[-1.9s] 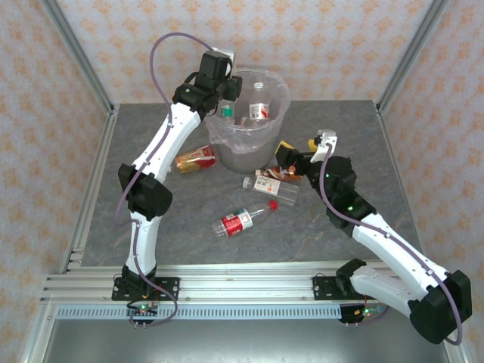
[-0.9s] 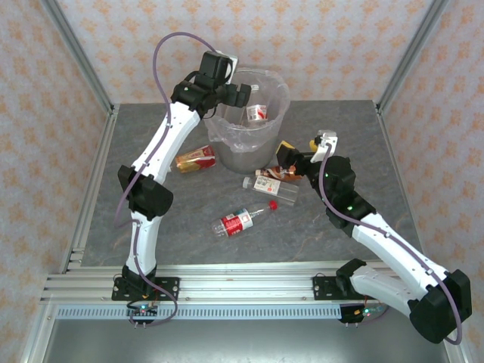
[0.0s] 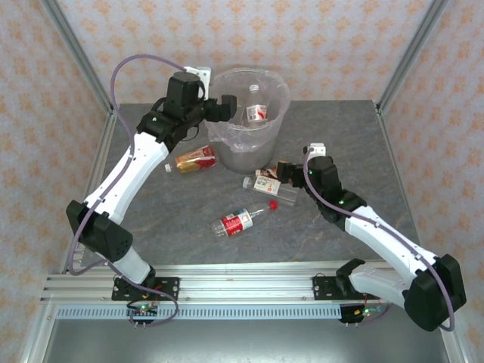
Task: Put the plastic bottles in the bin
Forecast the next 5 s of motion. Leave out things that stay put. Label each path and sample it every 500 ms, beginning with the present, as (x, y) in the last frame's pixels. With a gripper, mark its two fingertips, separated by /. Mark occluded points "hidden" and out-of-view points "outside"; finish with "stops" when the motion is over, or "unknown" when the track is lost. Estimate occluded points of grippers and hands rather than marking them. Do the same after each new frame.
clear bottle with white label: (271, 188) (270, 189) (268, 187) (262, 183) (260, 185) (263, 191) (266, 195) (267, 197) (268, 199) (276, 202) (292, 208)
clear bottle with red cap: (243, 220) (243, 220) (243, 220) (243, 220) (243, 219) (243, 217) (241, 223) (240, 225) (241, 222) (242, 226) (244, 236)
robot's left gripper: (201, 97)/(230, 99) (188, 102)/(217, 99) (174, 117)/(202, 111) (164, 122)/(193, 115) (164, 123)/(193, 115) (162, 123)/(191, 115) (162, 125)/(191, 116) (163, 129)/(191, 121) (159, 132)/(188, 124) stops
robot's right gripper: (283, 163)/(311, 162) (283, 184)/(308, 181) (280, 191)/(304, 185) (269, 186)/(290, 176) (269, 186)/(289, 177) (286, 206)/(309, 200) (279, 186)/(304, 192) (275, 181)/(293, 200) (267, 182)/(285, 200) (283, 190)/(295, 206) (302, 194)/(308, 207)

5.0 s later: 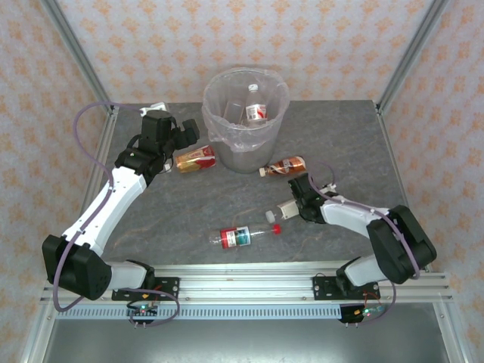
clear bottle with white label: (292, 208) (306, 203) (315, 191) (303, 167) (278, 127) (270, 111) (261, 96) (258, 91) (257, 91) (256, 85) (252, 78)
clear bottle with red cap: (244, 236) (244, 239) (248, 256) (250, 267) (250, 268) (251, 268) (253, 268) (256, 258) (257, 242) (256, 232) (245, 224)
robot's left gripper: (162, 134)/(190, 126) (163, 134)/(191, 126) (164, 135)/(192, 126) (175, 159)/(201, 153) (209, 188)/(233, 198) (237, 229)/(249, 257) (247, 242)/(253, 273) (249, 239)/(254, 265) (252, 234)/(256, 256) (253, 232)/(257, 245) (239, 223)/(245, 234)
robot's right gripper: (302, 194)/(308, 207) (319, 189)/(323, 201) (326, 172)/(331, 181) (309, 147)/(317, 153) (279, 101)/(287, 106) (257, 70)/(266, 74) (255, 69)/(266, 73) (255, 69)/(266, 73) (254, 67)/(265, 71) (254, 63)/(265, 68) (249, 54)/(261, 58)

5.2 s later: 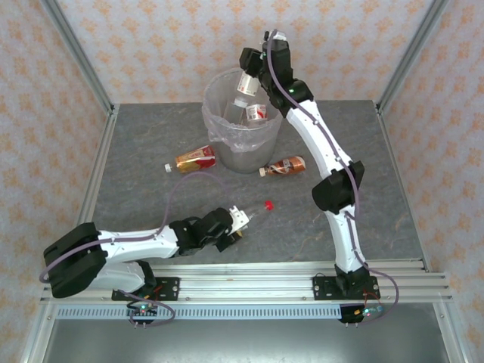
clear bottle with white label: (250, 76) (228, 115) (225, 119) (225, 119) hidden hidden hidden (225, 119) stops
clear bottle with red cap: (237, 221) (223, 189) (225, 139) (239, 81) (249, 80) (242, 108) (240, 114) stops
brown coffee bottle: (283, 166) (283, 166) (283, 166) (283, 166) (283, 166) (283, 166) (283, 166) (283, 166) (281, 164) (284, 172) (292, 153)
robot's left gripper: (231, 221)/(239, 232) (214, 196)/(224, 204) (197, 152)/(209, 157) (223, 92)/(236, 96) (240, 91)/(253, 93) (231, 91)/(260, 93) (193, 99)/(224, 99) (148, 131)/(177, 120) (136, 144)/(163, 130) (132, 146)/(158, 131) (132, 148)/(158, 134)
robot's right gripper: (246, 53)/(258, 57) (232, 75)/(255, 76) (256, 72)/(287, 72) (290, 113)/(320, 119) (303, 123)/(332, 133) (294, 131)/(321, 141) (304, 134)/(326, 150) (293, 149)/(308, 169) (288, 152)/(297, 168) (290, 159)/(297, 171) (298, 156)/(305, 165)

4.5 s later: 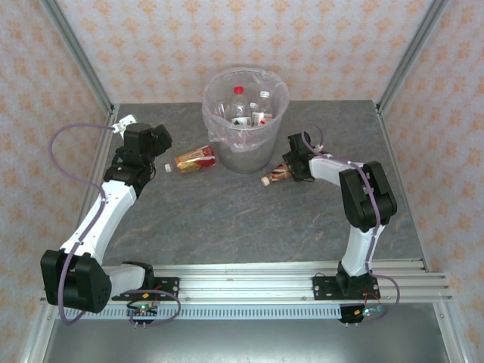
brown coffee bottle: (284, 172) (292, 153) (297, 126) (288, 80) (271, 93) (267, 119) stops
red and gold bottle: (192, 160) (192, 160) (192, 160) (192, 160) (192, 160) (194, 161) (195, 162) (191, 163) (184, 159) (183, 133) (188, 95)
robot's left gripper: (132, 146)/(158, 131) (132, 149)/(158, 134) (141, 151)/(167, 141) (143, 149)/(170, 144) (161, 148)/(185, 157) (174, 155)/(192, 170) (190, 159)/(201, 173) (189, 161)/(197, 171) (179, 158)/(190, 166) (164, 142)/(179, 146) (171, 100)/(188, 98)
robot's right gripper: (290, 159)/(297, 171) (298, 155)/(306, 165) (304, 106)/(314, 113) (287, 51)/(298, 56) (258, 67)/(277, 67) (260, 74)/(285, 73) (265, 71)/(296, 71) (289, 106)/(321, 107) (296, 130)/(324, 136) (297, 124)/(326, 131) (297, 126)/(324, 134)

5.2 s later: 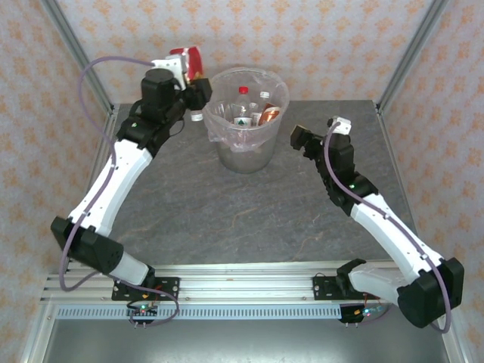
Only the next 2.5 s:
red and gold bottle: (191, 80) (232, 89) (234, 110) stops
robot's left gripper: (187, 84)/(204, 82) (213, 85)/(240, 84) (162, 93)/(196, 91) (108, 172)/(136, 162) (131, 173)/(158, 169) (139, 172)/(166, 167)
robot's right gripper: (301, 128)/(328, 137) (307, 134)/(334, 144) (314, 140)/(341, 151) (335, 165)/(362, 175) (333, 164)/(360, 172) (326, 171)/(352, 176)

